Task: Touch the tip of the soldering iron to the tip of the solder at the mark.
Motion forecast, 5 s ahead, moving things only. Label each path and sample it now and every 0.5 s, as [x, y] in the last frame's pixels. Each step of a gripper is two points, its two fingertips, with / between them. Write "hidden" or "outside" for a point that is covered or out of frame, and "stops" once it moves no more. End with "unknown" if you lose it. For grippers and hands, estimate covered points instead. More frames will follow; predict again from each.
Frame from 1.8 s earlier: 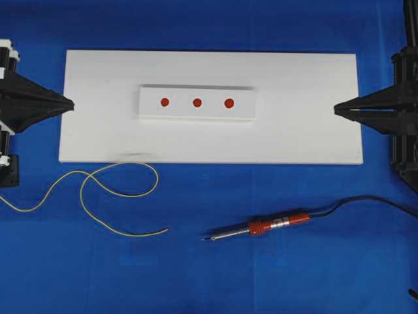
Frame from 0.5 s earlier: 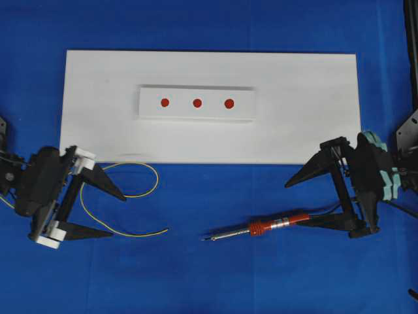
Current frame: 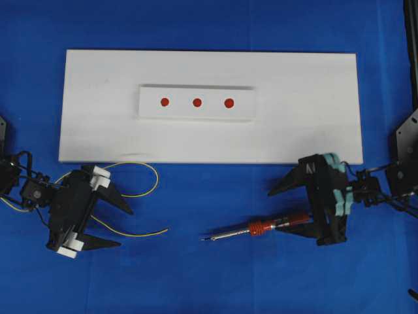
red-handled soldering iron: [260, 227] [260, 226] [263, 224] [266, 222] [268, 206] [267, 171] [263, 115] [262, 107] [260, 99] [259, 97] [254, 98]
yellow solder wire: [89, 198] [89, 198] [89, 198] [88, 197] [88, 191] [89, 177] [91, 154] [89, 151] [86, 148] stops
robot's left gripper: [131, 213]/[116, 249] [130, 220]/[120, 246] [127, 232]/[126, 235] [122, 231]/[121, 235] [114, 221]/[113, 226] [133, 177]/[133, 181] [148, 117]/[149, 121] [149, 107]/[150, 111] [132, 119]/[133, 123] stops
robot's right gripper: [281, 233]/[275, 194] [274, 235]/[270, 203] [272, 226]/[271, 220] [277, 233]/[276, 227] [285, 213]/[284, 207] [279, 175]/[279, 170] [270, 115]/[271, 110] [268, 108]/[269, 103] [268, 107]/[270, 102] [268, 107]/[270, 102] [262, 106]/[263, 101]

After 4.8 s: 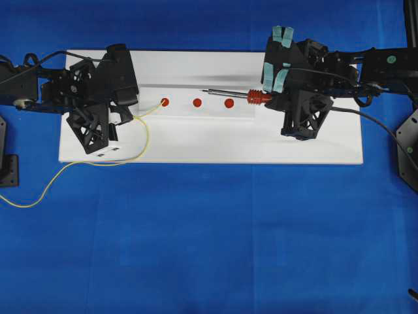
red-handled soldering iron: [259, 97] [246, 99] [234, 101] [221, 103] stops
robot's left gripper: [133, 118]/[134, 122] [132, 118]/[133, 122] [132, 118]/[133, 122] [132, 118]/[132, 122] [130, 120]/[130, 124] [131, 120]/[132, 124] [132, 120]/[132, 124] [133, 120]/[133, 124] [132, 120]/[133, 124] [132, 120]/[133, 124] [122, 119]/[122, 123]
robot's right gripper: [267, 107]/[268, 102] [248, 106]/[249, 101] [229, 111]/[230, 106] stops

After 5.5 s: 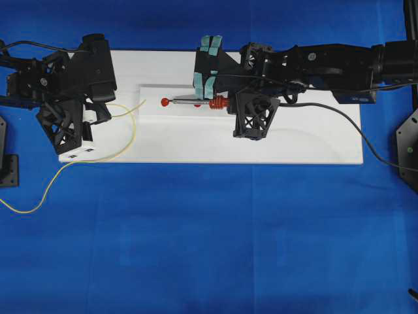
red-handled soldering iron: [220, 103] [234, 102] [247, 102] [258, 102] [258, 104] [257, 105] [255, 107] stops
yellow solder wire: [76, 146] [82, 146] [87, 145] [91, 145] [93, 146] stops
robot's left gripper: [111, 117]/[112, 121] [111, 118]/[112, 122] [122, 117]/[123, 121] [166, 120]/[167, 124] [172, 120]/[173, 124] stops
robot's right gripper: [227, 110]/[228, 105] [259, 109]/[260, 104] [267, 110]/[268, 105] [267, 110]/[268, 105] [268, 111]/[269, 106] [267, 112]/[268, 107] [264, 114]/[265, 109] stops

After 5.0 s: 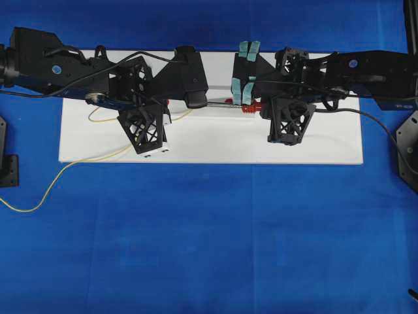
red-handled soldering iron: [253, 107] [253, 107] [253, 107] [253, 107] [255, 107] [260, 105] [270, 103] [297, 100] [296, 101] [295, 102] [290, 105]
yellow solder wire: [95, 147] [95, 147] [95, 147] [95, 147] [93, 146] [89, 146] [85, 145] [88, 145] [103, 145] [111, 147] [111, 147]
robot's left gripper: [171, 120]/[172, 124] [171, 120]/[172, 124] [171, 120]/[172, 124] [171, 120]/[172, 124] [161, 119]/[162, 123] [136, 114]/[136, 118] [138, 113]/[139, 118] [144, 113]/[145, 118] [191, 117]/[192, 121] [208, 122]/[209, 126] [207, 122]/[208, 125]
robot's right gripper: [261, 115]/[262, 110] [261, 115]/[262, 110] [261, 115]/[262, 110] [261, 115]/[262, 110] [261, 115]/[262, 110] [262, 115]/[263, 110] [282, 111]/[283, 105] [308, 108]/[309, 102] [307, 108]/[308, 103] [305, 108]/[306, 103] [299, 113]/[300, 108]

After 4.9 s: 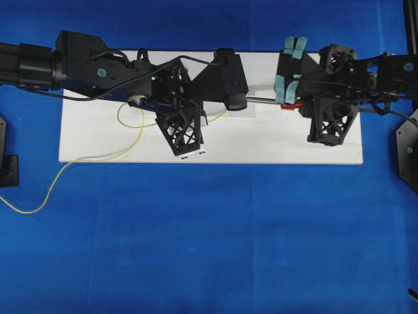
red-handled soldering iron: [291, 104] [286, 107] [283, 109] [283, 109] [283, 109] [283, 109] [283, 109] [283, 109] [283, 109] [291, 104] [302, 99]
yellow solder wire: [111, 147] [111, 147] [111, 146] [110, 146] [110, 146] [110, 146] [110, 146] [108, 145] [96, 145] [91, 147] [88, 148]
robot's left gripper: [207, 122]/[208, 126] [207, 121]/[208, 125] [207, 118]/[208, 122] [205, 118]/[205, 122] [203, 120]/[204, 124] [203, 120]/[204, 124] [203, 120]/[204, 124] [201, 119]/[202, 123] [168, 115]/[168, 119] [151, 116]/[152, 120] [143, 120]/[144, 124]
robot's right gripper: [301, 112]/[303, 106] [293, 116]/[294, 111] [292, 117]/[293, 112] [292, 117]/[294, 112] [292, 117]/[294, 112] [292, 117]/[293, 112] [291, 116]/[293, 111] [291, 117]/[293, 111] [291, 117]/[293, 111] [298, 110]/[300, 104] [309, 109]/[311, 104]

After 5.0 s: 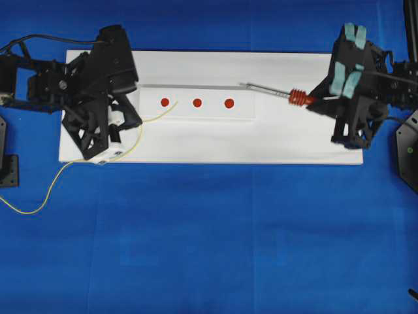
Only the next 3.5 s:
red-handled soldering iron: [302, 99] [283, 164] [266, 218] [262, 226] stops
yellow solder wire: [88, 148] [89, 176] [89, 198] stops
robot's left gripper: [143, 120]/[144, 124] [128, 199]/[127, 203] [130, 232]/[129, 236] [134, 230]/[131, 239] [132, 213]/[124, 252] [120, 146]/[114, 188] [83, 99]/[81, 142] [67, 106]/[65, 146]
robot's right gripper: [309, 109]/[311, 104] [296, 186]/[296, 180] [275, 226]/[274, 220] [273, 232]/[272, 227] [276, 248]/[269, 210] [283, 173]/[280, 131] [322, 116]/[326, 77] [326, 133]/[327, 97]

